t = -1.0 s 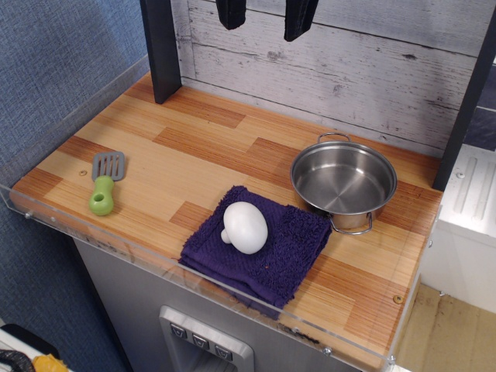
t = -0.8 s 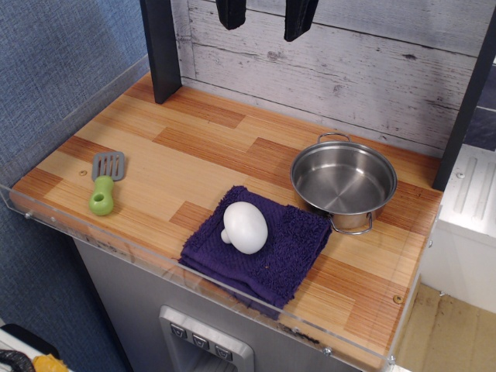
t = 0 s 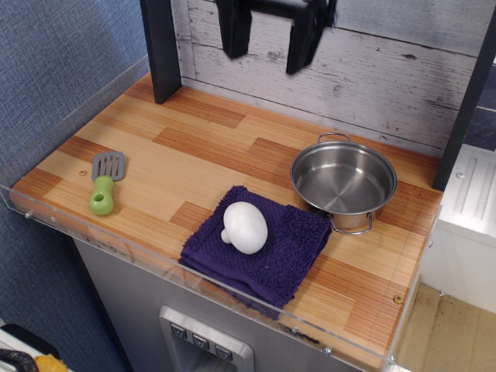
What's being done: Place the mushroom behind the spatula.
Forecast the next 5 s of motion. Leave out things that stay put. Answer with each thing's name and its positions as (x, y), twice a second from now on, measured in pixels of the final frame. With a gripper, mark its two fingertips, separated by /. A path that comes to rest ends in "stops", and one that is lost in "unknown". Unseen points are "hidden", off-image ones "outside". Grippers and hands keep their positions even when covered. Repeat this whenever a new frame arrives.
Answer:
white mushroom: (244, 228) (244, 228) (244, 228) (244, 228) (243, 227) (231, 225) (227, 223) (239, 180) (254, 105) (218, 89) (184, 93)
black gripper: (234, 57)/(293, 73) (216, 127)/(274, 151) (179, 164)/(239, 184) (189, 207)/(249, 229) (191, 236)/(250, 255) (194, 237)/(249, 254) (200, 235)/(252, 250) (211, 195)/(264, 206) (228, 126)/(281, 131) (193, 107)/(241, 112) (160, 109)/(204, 115)

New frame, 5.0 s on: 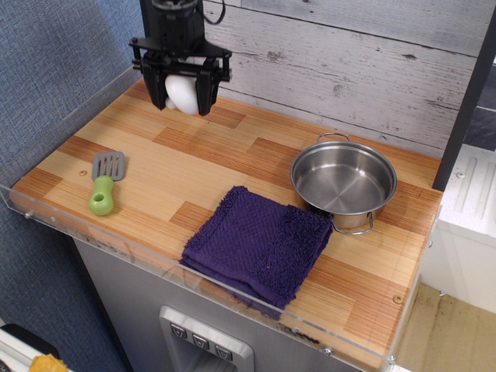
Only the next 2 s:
white mushroom: (184, 93) (186, 117) (189, 122) stops
black gripper: (160, 109)/(204, 115) (165, 131)/(205, 136) (169, 136)/(208, 141) (165, 110)/(210, 115) (160, 84)/(212, 88)

